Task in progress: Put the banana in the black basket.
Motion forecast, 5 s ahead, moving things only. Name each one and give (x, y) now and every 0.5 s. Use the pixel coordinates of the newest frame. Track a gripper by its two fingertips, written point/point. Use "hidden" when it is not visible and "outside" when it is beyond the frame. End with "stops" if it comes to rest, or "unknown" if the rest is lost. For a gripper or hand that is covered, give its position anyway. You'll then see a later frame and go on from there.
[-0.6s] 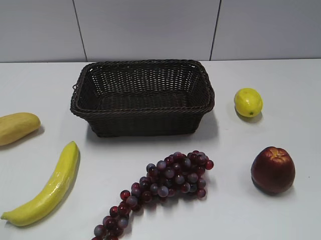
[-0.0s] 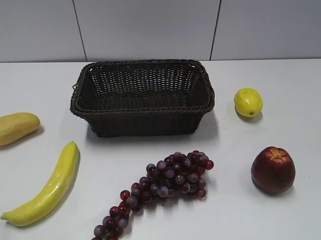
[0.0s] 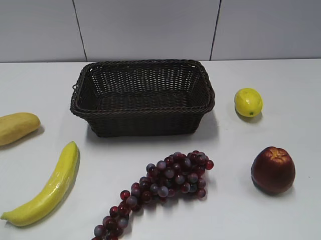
yellow banana: (52, 192) (52, 192) (52, 192) (52, 192) (52, 192) (52, 192) (51, 191) (49, 175) (46, 116) (84, 54) (136, 67)
robot's left gripper: outside outside outside outside (19, 155)/(43, 164) (43, 176)/(70, 187) (53, 185)/(79, 196) (51, 180)/(70, 188) (41, 122)/(49, 143) (83, 47)/(83, 69) (138, 65)/(138, 83)

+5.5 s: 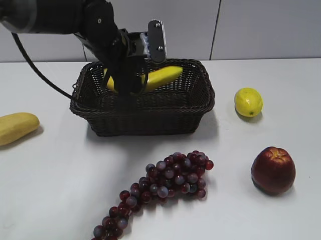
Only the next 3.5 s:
yellow banana: (142, 82) (135, 110) stops
robot's left gripper: (144, 73)/(145, 94) (131, 45)/(137, 72) (24, 51)/(47, 63) outside/(5, 86) outside outside outside outside

